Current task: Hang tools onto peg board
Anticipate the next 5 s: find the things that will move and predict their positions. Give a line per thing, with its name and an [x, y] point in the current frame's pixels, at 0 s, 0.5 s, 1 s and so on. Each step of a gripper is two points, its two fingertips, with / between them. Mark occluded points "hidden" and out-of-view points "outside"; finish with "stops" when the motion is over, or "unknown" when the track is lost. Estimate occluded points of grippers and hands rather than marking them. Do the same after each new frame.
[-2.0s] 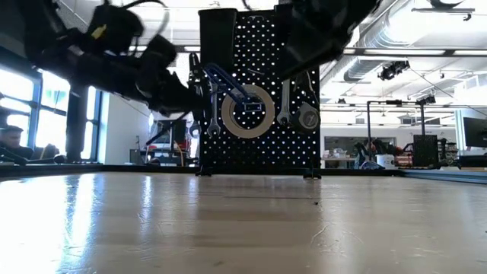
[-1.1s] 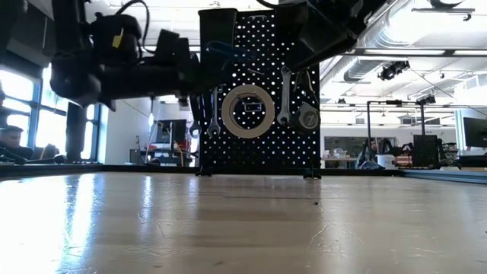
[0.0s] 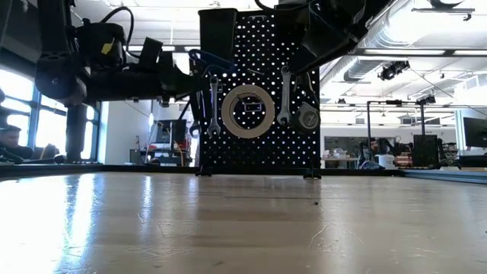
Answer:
blue-handled cutters: [213, 62] [211, 72] [210, 75] stops
robot's left gripper: [210, 84]/[210, 84] [207, 92]/[207, 92] [206, 97]/[206, 97] [205, 99]/[205, 99] [204, 105]/[205, 104] [201, 107]/[206, 104] [201, 107]/[206, 103] [203, 106]/[207, 102] [201, 112]/[207, 106] [182, 123]/[188, 117] [171, 126]/[176, 119]
robot's right gripper: [290, 78]/[295, 80] [290, 77]/[295, 80] [289, 77]/[294, 79] [288, 75]/[293, 78] [286, 73]/[291, 76] [286, 73]/[291, 76] [286, 73]/[291, 76] [286, 73]/[291, 76] [286, 73]/[291, 76] [286, 73]/[291, 77] [304, 91]/[308, 92]

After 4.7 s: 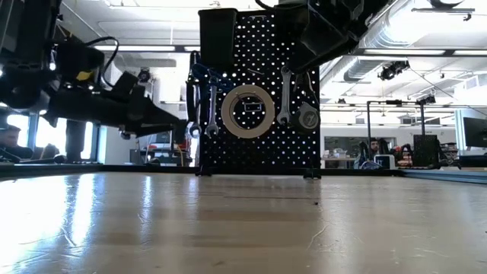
robot's left gripper: [173, 127]/[179, 122] [174, 122]/[178, 115] [176, 87]/[175, 77] [165, 97]/[165, 94] [149, 81]/[149, 74] [132, 76]/[131, 68] [131, 74]/[127, 66] stops
robot's right gripper: [288, 75]/[293, 79] [317, 111]/[320, 109] [332, 75]/[330, 79] [377, 71]/[371, 78] [390, 77]/[383, 84] [388, 77]/[381, 83] [383, 81]/[378, 84] [377, 85]/[374, 88] stops

